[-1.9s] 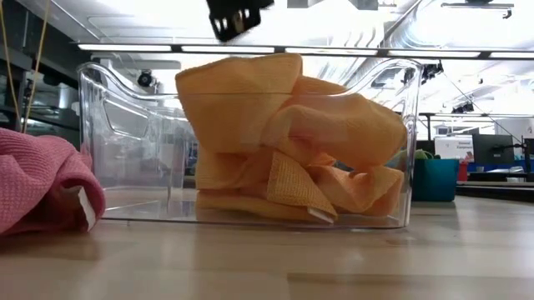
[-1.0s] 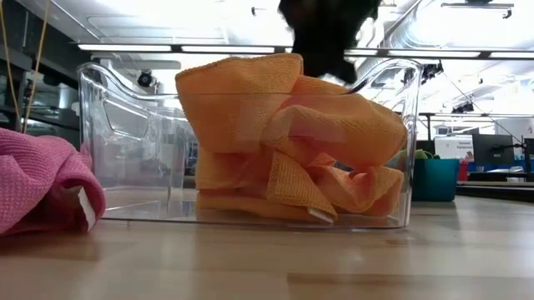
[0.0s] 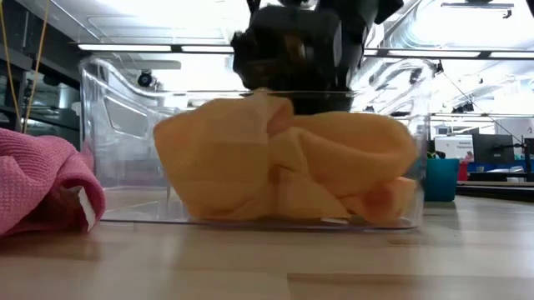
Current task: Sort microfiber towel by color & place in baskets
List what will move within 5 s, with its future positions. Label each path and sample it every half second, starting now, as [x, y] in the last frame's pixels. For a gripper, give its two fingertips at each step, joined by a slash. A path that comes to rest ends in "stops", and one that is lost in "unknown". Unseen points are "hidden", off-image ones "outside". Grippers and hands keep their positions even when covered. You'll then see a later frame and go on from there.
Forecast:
pink microfiber towel: hidden hidden hidden hidden hidden hidden [185, 84] [151, 116] [169, 131] [153, 152] [143, 164]
robot's right gripper: [274, 179]/[274, 179] [258, 25]/[262, 42] [260, 106]/[279, 115] [269, 138]/[277, 143] [275, 176]/[284, 176] [244, 88]/[244, 88] [189, 7]/[189, 7] [165, 74]/[167, 75] [180, 46]/[196, 61] [242, 108]/[250, 118] [261, 191]/[270, 187]

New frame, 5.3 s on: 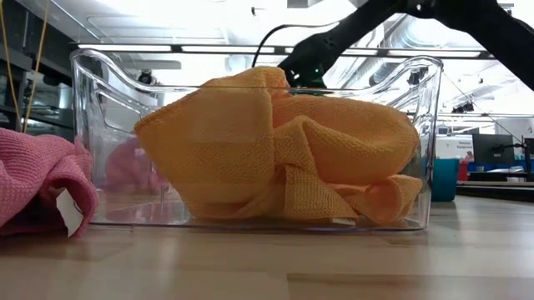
clear plastic bin: [256, 148] [256, 148] [256, 148] [256, 148] [259, 149] [266, 149] [275, 150] stops
orange microfiber towel: [279, 152] [279, 152] [279, 152] [279, 156] [279, 167] [285, 172] [294, 169] stops
orange microfiber towel: hidden [259, 98] [288, 13] [302, 65] [293, 113] [294, 134] [302, 123] stops
pink microfiber towel with white tag: [40, 182] [40, 182] [40, 182] [40, 182] [40, 182] [40, 182] [40, 182] [40, 183] [41, 185] [42, 186] [87, 134]
robot's left gripper: outside outside outside outside outside outside outside outside [57, 51]/outside [69, 154]/[24, 136] [30, 203]/[10, 204]
robot's right gripper: [275, 197]/[279, 195] [269, 66]/[269, 66] outside [300, 20]/[300, 20] [288, 131]/[288, 131] [303, 167]/[295, 167] [334, 62]/[298, 83] [345, 35]/[330, 51] outside/[381, 13] outside/[386, 9] outside/[386, 9]

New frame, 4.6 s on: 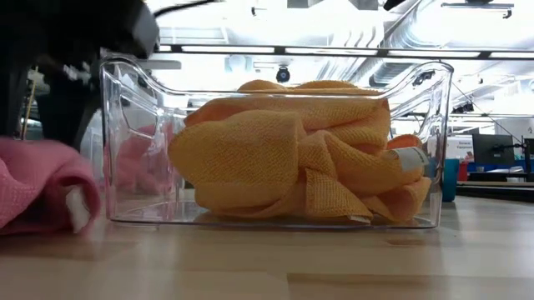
clear plastic bin: [275, 150] [271, 150] [267, 150] stops
orange microfiber towel: [294, 169] [289, 169] [285, 169] stops
pink microfiber towel with white tag: [42, 187] [98, 121] [155, 55] [177, 44] [148, 117] [136, 147] stops
robot's left gripper: [67, 173]/[16, 164] outside outside [166, 35]/[166, 35] [130, 113]/[130, 113] [139, 139]/[140, 139] [151, 100]/[159, 98] outside [173, 54]/[173, 54] [156, 73]/[156, 73] [151, 37]/[151, 37]
robot's right gripper: outside/[386, 9] outside/[386, 9] outside/[383, 7] outside/[382, 6] outside/[382, 6] outside/[382, 6] outside/[382, 6] outside/[383, 7] [398, 6]/[402, 16] [467, 53]/[467, 54] [418, 53]/[418, 53]

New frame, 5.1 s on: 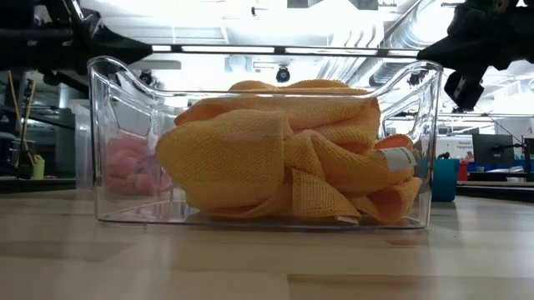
robot's left gripper: [153, 49]/[153, 49] outside [116, 37]/[116, 37] [152, 73]/[152, 73] [148, 81]/[148, 81] [146, 80]/[146, 80] [146, 80]/[146, 80] [146, 80]/[146, 80] [146, 80]/[146, 80] [141, 79]/[141, 79] [138, 72]/[138, 72]
robot's right gripper: [418, 55]/[418, 55] [410, 60]/[410, 60] [403, 66]/[403, 66] [403, 66]/[403, 66] [405, 56]/[405, 56] [406, 54]/[406, 54] [418, 48]/[418, 48] [418, 80]/[418, 80] [421, 112]/[421, 112] [428, 50]/[428, 50] [428, 56]/[428, 56]

